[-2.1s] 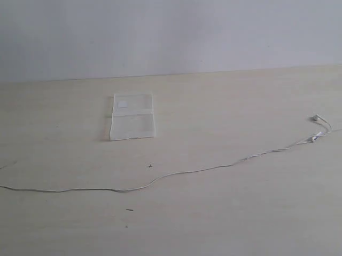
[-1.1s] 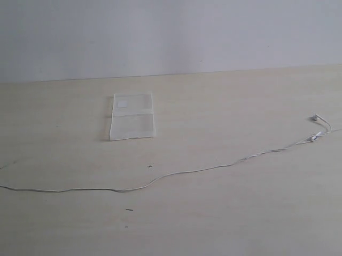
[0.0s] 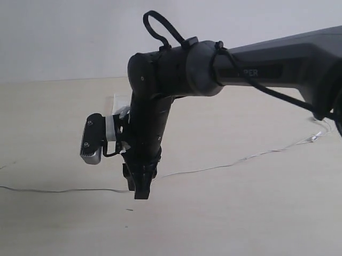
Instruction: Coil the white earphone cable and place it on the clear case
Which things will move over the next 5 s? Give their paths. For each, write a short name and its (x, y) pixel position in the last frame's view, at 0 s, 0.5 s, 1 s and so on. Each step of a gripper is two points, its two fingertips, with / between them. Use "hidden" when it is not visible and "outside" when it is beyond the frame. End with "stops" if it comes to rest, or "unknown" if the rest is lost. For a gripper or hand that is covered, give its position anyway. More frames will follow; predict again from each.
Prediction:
white earphone cable: (183, 172) (183, 172) (183, 171) (180, 155) (169, 101) (183, 89) (203, 93) (213, 99) (219, 96) (232, 102) (202, 96)
robot's left gripper: outside outside outside outside outside outside outside outside outside (117, 104)/(123, 110) (191, 78)/(216, 92)
robot's right gripper: (132, 191)/(132, 175) (142, 201)/(141, 183) (142, 200)/(142, 192) (141, 169)/(141, 168) outside outside outside stops

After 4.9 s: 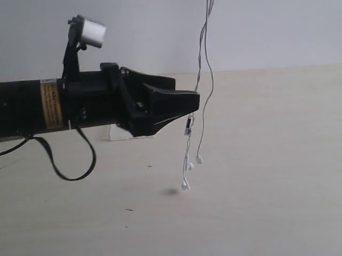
white earphone cable: (197, 96) (221, 97) (235, 101) (204, 97) (213, 109) (202, 77) (174, 66) (153, 62) (122, 62) (125, 63) (127, 64)
robot's left gripper: (182, 86)/(205, 102) (209, 66)/(238, 77) (224, 70)/(253, 80) (230, 68)/(257, 78) (238, 75)/(238, 76) (226, 55)/(227, 55) outside outside outside outside outside
robot's right gripper: outside outside outside outside outside outside (322, 49)/(325, 44) (316, 106)/outside (188, 87)/(233, 55) (128, 80)/(180, 54) (124, 71)/(176, 48)

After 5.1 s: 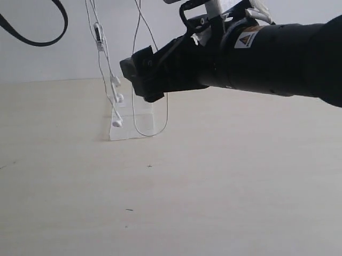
white earphone cable: (127, 64) (124, 63) (130, 62) (137, 63) (141, 63) (133, 61) (137, 64) (135, 63) (128, 62) (123, 63) (120, 64)
robot's right gripper: (123, 68)/(176, 46) (104, 73)/(158, 48) (103, 55)/(159, 35) (100, 59)/(156, 38) (100, 58)/(155, 38) (98, 60)/(153, 41) (91, 57)/(148, 40) (85, 62)/(141, 48) (86, 62)/(142, 48) (88, 71)/(140, 57) (90, 83)/(141, 61)

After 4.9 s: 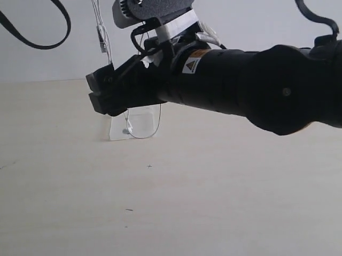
white earphone cable: (125, 66) (100, 56) (109, 66) (117, 75) (83, 80) (87, 88) (112, 90) (130, 96) (116, 92) (104, 92) (106, 83)
robot's left gripper: outside outside outside outside outside (96, 8)/(96, 9) (124, 12)/(124, 12) (129, 14)/(129, 14) (129, 19)/(129, 19) (112, 21)/(112, 21) outside
robot's right gripper: (89, 84)/(140, 62) (120, 80)/(166, 63) (131, 107)/(172, 78) (139, 104)/(179, 69) (126, 113)/(167, 80) (90, 128)/(128, 88) (92, 112)/(133, 78) (93, 110)/(134, 76) (94, 112)/(134, 76) (89, 114)/(128, 75) (98, 99)/(142, 70)

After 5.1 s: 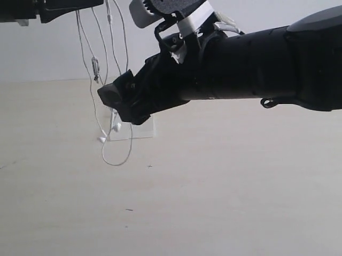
white earphone cable: (107, 81) (139, 77) (118, 65) (137, 70) (136, 72) (142, 78) (134, 77) (130, 73) (123, 70) (113, 67) (121, 67)
robot's right gripper: (101, 97)/(145, 69) (118, 84)/(164, 66) (116, 73)/(164, 59) (106, 77)/(153, 63) (102, 72)/(136, 63) (118, 67)/(120, 67) (104, 71)/(127, 65) (108, 70)/(122, 66) (100, 73)/(130, 64) stops

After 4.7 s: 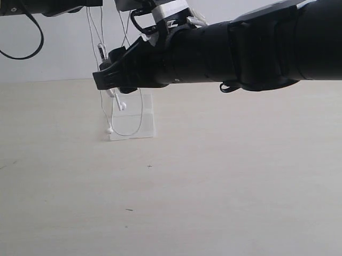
white earphone cable: (115, 66) (125, 68) (137, 68) (142, 64) (145, 63) (173, 43) (190, 29) (211, 25) (197, 54) (153, 103) (110, 152)
robot's left gripper: outside outside outside outside outside outside (149, 28)/(160, 31) (150, 52)/(171, 55) (80, 80)/(80, 80) (47, 99)/(47, 99) (41, 101)/(41, 101)
robot's right gripper: (100, 73)/(131, 63) (98, 74)/(133, 63) (100, 72)/(137, 61) (128, 64)/(129, 64) (133, 61)/(134, 61) (158, 22)/(159, 21) outside outside (192, 2)/(193, 1) (53, 46)/(54, 45) (108, 137)/(108, 135)

